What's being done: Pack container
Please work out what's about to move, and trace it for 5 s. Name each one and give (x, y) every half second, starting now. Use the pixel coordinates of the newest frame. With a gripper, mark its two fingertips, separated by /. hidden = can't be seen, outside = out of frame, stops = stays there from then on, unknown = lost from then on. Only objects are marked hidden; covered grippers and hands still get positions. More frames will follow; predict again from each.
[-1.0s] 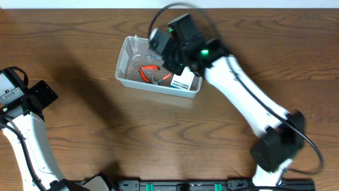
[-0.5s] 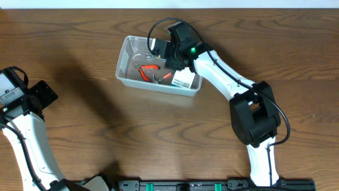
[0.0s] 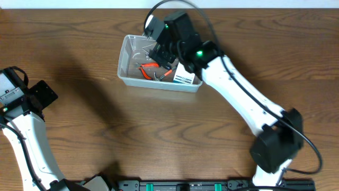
robot's left gripper: (20, 104)/(46, 87) (20, 104)/(46, 87) (20, 104)/(46, 87) (20, 104)/(46, 87) (20, 104)/(46, 87) (20, 104)/(46, 87) (20, 104)/(46, 87) (20, 104)/(46, 87) (18, 103)/(44, 86) (10, 99)/(47, 81) (48, 113)/(80, 100)
robot's right gripper: (151, 50)/(167, 26) (147, 66)/(167, 46) (168, 44)/(196, 22) (265, 63)/(309, 50) (248, 117)/(281, 109) (234, 131)/(260, 125) (232, 132)/(257, 127) stops

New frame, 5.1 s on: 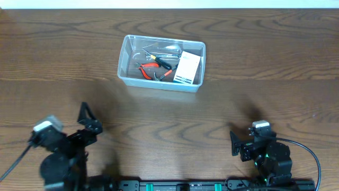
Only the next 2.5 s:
robot's left gripper: (58, 112)/(87, 100) (79, 114)/(102, 104) (80, 115)/(103, 105) (83, 114)/(106, 105) stops

